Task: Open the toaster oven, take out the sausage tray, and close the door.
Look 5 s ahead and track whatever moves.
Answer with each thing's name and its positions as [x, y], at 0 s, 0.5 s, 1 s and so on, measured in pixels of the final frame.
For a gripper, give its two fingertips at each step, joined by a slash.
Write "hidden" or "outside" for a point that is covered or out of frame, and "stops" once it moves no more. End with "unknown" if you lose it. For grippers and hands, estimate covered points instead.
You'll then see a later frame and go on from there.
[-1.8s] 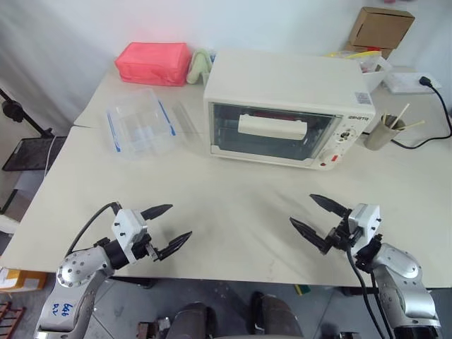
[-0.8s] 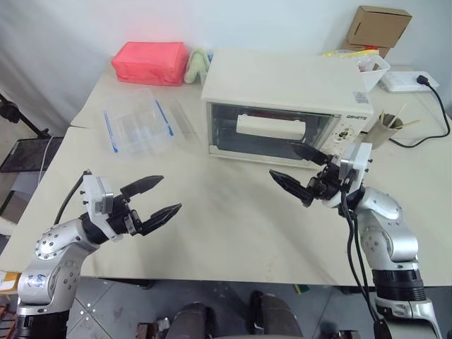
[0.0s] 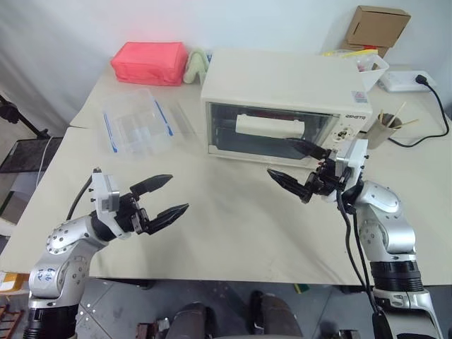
glass toaster oven door with white handle: [269, 136] [269, 140] [268, 145] [267, 156] [266, 169] [260, 181] [255, 184] [255, 184] [255, 184] [254, 184] [250, 180]
left gripper: [173, 176]/[189, 205] [175, 166]/[193, 194] [178, 156]/[196, 183] [197, 128]/[206, 141] [217, 141]/[218, 144] [219, 170]/[220, 173] [203, 173]/[214, 186] [194, 166]/[211, 184] [199, 158]/[217, 177] [211, 139]/[226, 158] [215, 106]/[230, 121]
right gripper: [285, 139]/[267, 169] [288, 148]/[269, 178] [290, 156]/[270, 186] [290, 171]/[270, 205] [309, 196]/[289, 230] [325, 171]/[297, 203] [291, 132]/[265, 160] [265, 119]/[251, 139] [262, 117]/[258, 128] [261, 118]/[258, 123] [260, 117]/[258, 121]

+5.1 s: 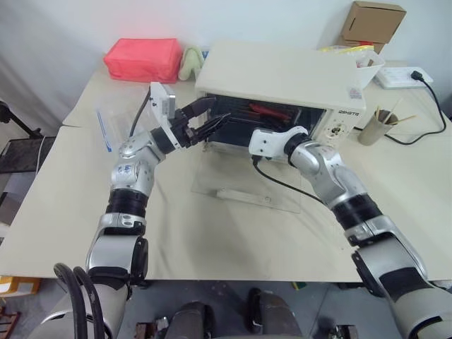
glass toaster oven door with white handle: [249, 179] [253, 181] [252, 180] [251, 180] [251, 180] [251, 180] [251, 180] [252, 178] [261, 149] [270, 131] [275, 131]
metal baking tray: [263, 107] [263, 138] [265, 158] [251, 159] [246, 159] [225, 164] [171, 175] [135, 182] [139, 188] [189, 196] [230, 199]
red sausage: [269, 112] [271, 150] [274, 169] [261, 171] [255, 171] [235, 175] [189, 182] [156, 179] [160, 185] [205, 201] [240, 209]
left gripper: [215, 99]/[231, 114] [214, 112]/[227, 124] [193, 144]/[199, 148] [203, 148]/[203, 151] [213, 163]/[211, 168] [195, 174]/[193, 179] [149, 191]/[147, 195] [122, 201]/[123, 205] [126, 207]/[127, 211] [167, 208]/[166, 213] [193, 205]/[194, 211]
right gripper: [260, 117]/[258, 121] [262, 155]/[261, 160] [264, 174]/[265, 179] [251, 176]/[253, 181] [246, 176]/[248, 181] [256, 182]/[252, 201] [302, 184]/[296, 195] [293, 195]/[291, 200] [301, 169]/[300, 173] [323, 182]/[316, 204] [342, 211]/[328, 243]

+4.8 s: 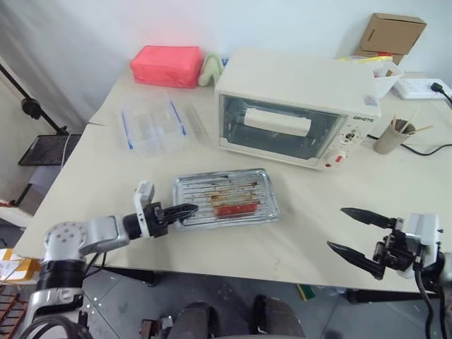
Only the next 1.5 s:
glass toaster oven door with white handle: [277, 131] [271, 131] [266, 131] [268, 131]
metal baking tray: [226, 198] [235, 200] [244, 201] [254, 202]
red sausage: [236, 209] [245, 210] [255, 211] [265, 213]
left gripper: [198, 206]/[196, 210] [187, 203]/[190, 212] [175, 200]/[185, 213] [165, 195]/[179, 216]
right gripper: [340, 210]/[327, 242] [345, 212]/[330, 244] stops

